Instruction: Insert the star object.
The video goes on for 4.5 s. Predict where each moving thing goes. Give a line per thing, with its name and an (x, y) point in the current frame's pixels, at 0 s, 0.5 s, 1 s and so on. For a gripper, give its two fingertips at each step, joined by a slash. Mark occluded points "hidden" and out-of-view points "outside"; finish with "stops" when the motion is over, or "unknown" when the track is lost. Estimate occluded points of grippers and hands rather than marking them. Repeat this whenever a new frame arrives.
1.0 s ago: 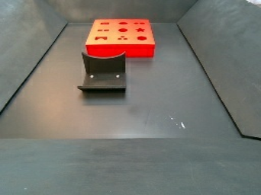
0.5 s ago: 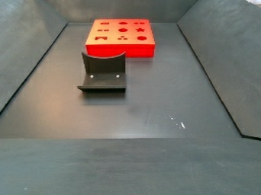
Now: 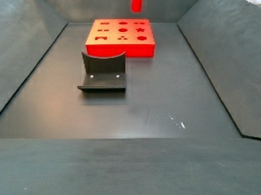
red star peg: (137, 3) (139, 6) (139, 8) (138, 11) (140, 15) (141, 17) (141, 21) (141, 25) (141, 28) (141, 28)
robot gripper: outside outside outside (132, 5)/(144, 7) (134, 9)/(146, 11) (135, 12)/(146, 14) (135, 17)/(146, 18) (135, 22)/(146, 24) (136, 25)/(146, 27) (136, 25)/(146, 27)

